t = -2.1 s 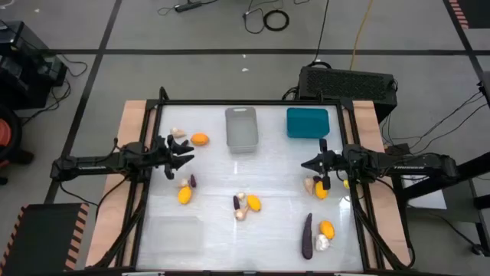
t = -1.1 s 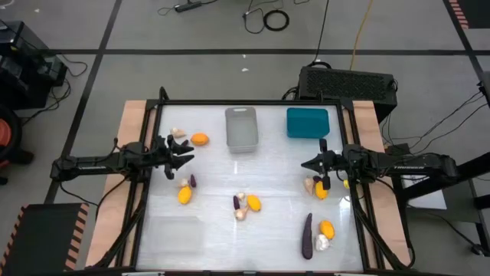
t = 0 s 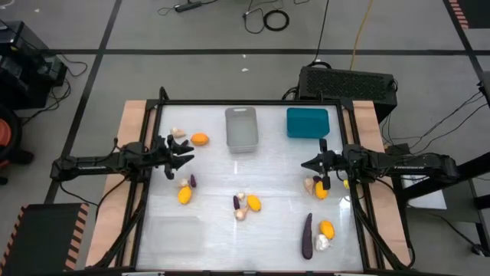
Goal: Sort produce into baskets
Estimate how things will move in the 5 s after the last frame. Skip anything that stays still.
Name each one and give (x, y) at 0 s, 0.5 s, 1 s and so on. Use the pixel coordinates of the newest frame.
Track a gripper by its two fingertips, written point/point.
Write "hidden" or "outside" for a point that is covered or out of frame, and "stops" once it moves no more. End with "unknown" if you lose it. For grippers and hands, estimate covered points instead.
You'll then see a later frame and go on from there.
yellow mango: (185, 195) (185, 195) (185, 195) (185, 195) (185, 195) (185, 195) (185, 195) (185, 195) (185, 195) (182, 208) (177, 228)
robot's left gripper: (195, 150)/(195, 157) (195, 150)/(195, 157) (194, 148)/(195, 155) (192, 144)/(192, 150) (208, 151)/(209, 159) (184, 179)/(190, 183) (180, 181)/(189, 190) (179, 190)/(191, 198) (182, 193)/(193, 200) (187, 200)/(193, 205) (177, 226)/(179, 233)
robot's right gripper: (301, 165)/(301, 165) (300, 163)/(300, 163) (301, 154)/(301, 154) (300, 149)/(300, 149) (277, 164)/(277, 164) (277, 174)/(275, 168) (270, 168)/(270, 160) stops

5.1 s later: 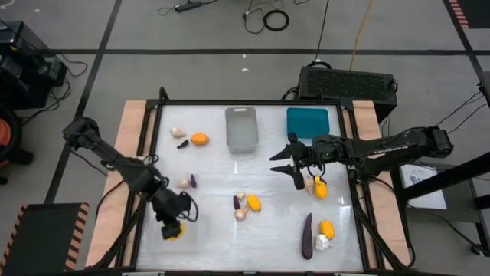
yellow mango: (175, 232) (163, 225) (168, 225) (166, 226) stops
orange mango: (200, 139) (200, 139) (200, 139) (200, 139) (200, 139) (200, 139) (198, 140) (198, 153) (192, 189) (184, 216) hidden
robot's left gripper: (174, 229)/(176, 237) (160, 224)/(162, 235) (166, 219)/(167, 231) (214, 165)/(213, 178) (205, 130)/(206, 142) (201, 133)/(202, 144) (199, 135)/(200, 145) (198, 148)/(201, 155) (191, 190)/(192, 200) (182, 222)/(185, 232) (181, 222)/(184, 236)
robot's right gripper: (270, 169)/(269, 160) (270, 167)/(269, 159) (269, 164)/(269, 156) (270, 168)/(270, 161) (271, 179)/(271, 173) stops

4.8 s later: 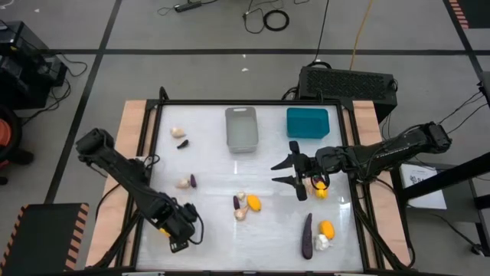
yellow mango: (321, 190) (321, 190) (321, 190) (321, 190) (321, 190) (320, 191) (302, 194) (257, 196) (206, 209) (183, 221) (189, 229)
robot's left gripper: (180, 226)/(183, 237) (188, 214)/(190, 231) (213, 171)/(212, 189) (233, 152)/(233, 170) (233, 151)/(233, 168) (232, 151)/(232, 168) (221, 148)/(222, 164) (206, 157)/(208, 173) (189, 152)/(192, 168) (186, 147)/(191, 163) (186, 146)/(191, 162)
robot's right gripper: (272, 179)/(271, 170) (273, 179)/(272, 171) (305, 175)/(310, 171) (317, 185)/(324, 182) (314, 190)/(328, 185) (316, 191)/(328, 187) (306, 198)/(312, 196) (258, 197)/(260, 194) (203, 217)/(201, 207) (186, 225)/(181, 218) (186, 229)/(178, 218)

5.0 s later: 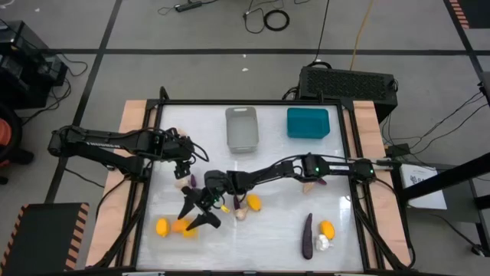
yellow mango: (189, 229) (191, 240) stops
yellow mango: (253, 202) (253, 202) (253, 202) (253, 202) (253, 202) (253, 202) (253, 203) (253, 203) (250, 198) (244, 189) hidden
robot's left gripper: (186, 146)/(191, 162) (186, 145)/(192, 161) (193, 142)/(200, 157) (229, 157)/(231, 173) (255, 180)/(252, 198) (265, 193)/(261, 210) (257, 195)/(249, 209) (257, 196)/(250, 209) (254, 194)/(250, 204) (220, 192)/(222, 202) (179, 220)/(180, 232)
robot's right gripper: (186, 229)/(178, 218) (203, 229)/(196, 225) (229, 204)/(228, 200) (270, 188)/(270, 182) (295, 194)/(295, 187) (305, 206)/(305, 201) (299, 201)/(300, 199) (297, 200)/(297, 198) (297, 200)/(298, 198) (301, 206)/(301, 204) (313, 201)/(316, 199)

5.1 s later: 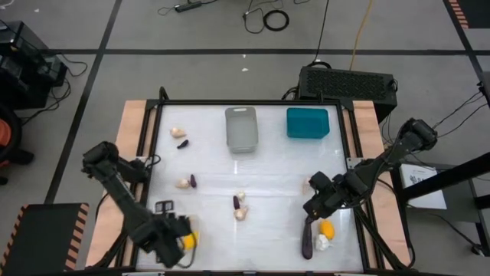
yellow mango: (327, 229) (327, 229) hidden hidden hidden hidden hidden (314, 217) (286, 219) (256, 218) (221, 221)
robot's left gripper: (173, 225)/(173, 237) (165, 233)/(168, 245) (168, 227)/(172, 242) (187, 225)/(190, 241) (204, 215)/(208, 231) (210, 213)/(214, 228) (211, 212)/(215, 227) (220, 208)/(223, 224) (223, 205)/(224, 220) (206, 196)/(206, 212) (192, 185)/(191, 201)
robot's right gripper: (315, 202)/(319, 199) (318, 205)/(329, 199) (324, 225)/(336, 217) (324, 230)/(338, 224) (322, 230)/(336, 225) (324, 229)/(334, 224) (325, 221)/(335, 216) (309, 221)/(318, 216) (279, 225)/(285, 218) (250, 221)/(255, 215) (216, 228)/(219, 221)

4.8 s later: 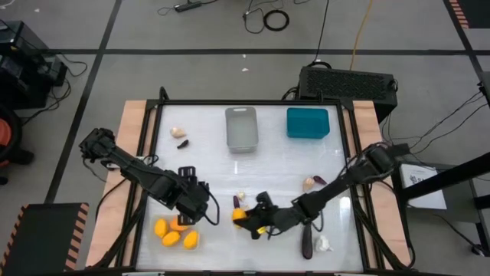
yellow mango: (240, 217) (201, 225) (188, 227) stops
robot's left gripper: (197, 188)/(197, 204) (185, 185)/(185, 201) (177, 189)/(178, 205) (179, 187)/(180, 202) (182, 186)/(183, 202) (191, 183)/(194, 198) (228, 198)/(230, 214) (267, 222)/(267, 239) (253, 209)/(254, 225) (244, 206)/(245, 221) (243, 207)/(242, 222)
robot's right gripper: (233, 221)/(237, 216) (190, 234)/(193, 224) (181, 235)/(185, 223) (181, 237)/(185, 224) (209, 221)/(214, 210) (266, 207)/(269, 195) (300, 211)/(304, 202) (308, 226)/(313, 218) stops

